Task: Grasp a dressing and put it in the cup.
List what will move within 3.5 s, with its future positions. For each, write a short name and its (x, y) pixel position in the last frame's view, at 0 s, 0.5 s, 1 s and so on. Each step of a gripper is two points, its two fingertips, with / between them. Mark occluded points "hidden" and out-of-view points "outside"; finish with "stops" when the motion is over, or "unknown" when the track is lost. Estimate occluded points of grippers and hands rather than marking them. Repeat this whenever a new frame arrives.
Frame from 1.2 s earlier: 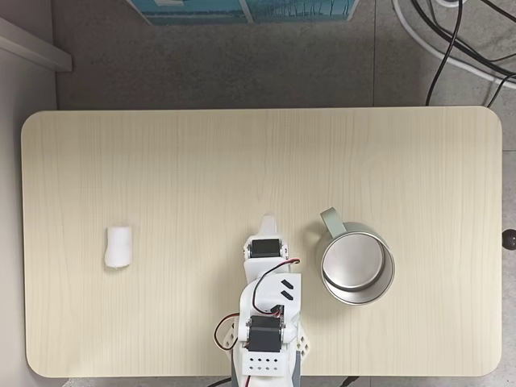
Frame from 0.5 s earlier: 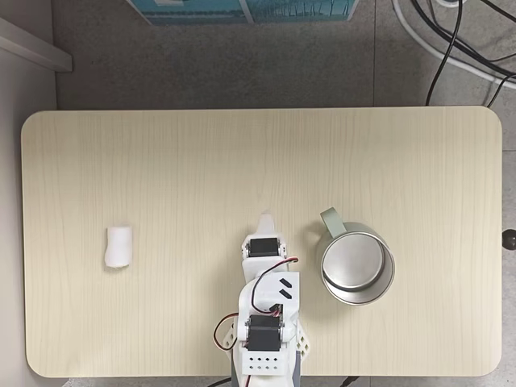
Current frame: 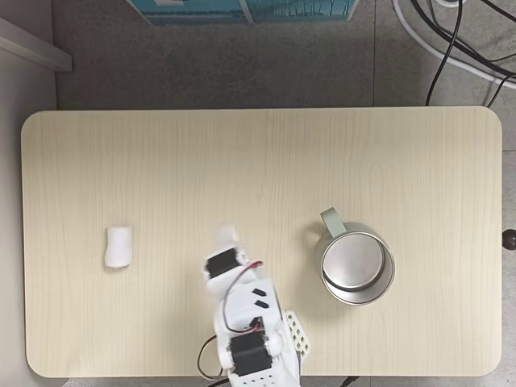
white rolled dressing: (119, 247) hidden hidden hidden (119, 245) (258, 239) (344, 277) (355, 269)
white robot gripper: (231, 226)/(222, 227) (197, 234)/(185, 233) (163, 242)/(148, 239) (129, 250)/(111, 245) (127, 248)/(111, 239) (260, 242)/(251, 229) (339, 281)/(338, 264) (349, 273)/(348, 253)

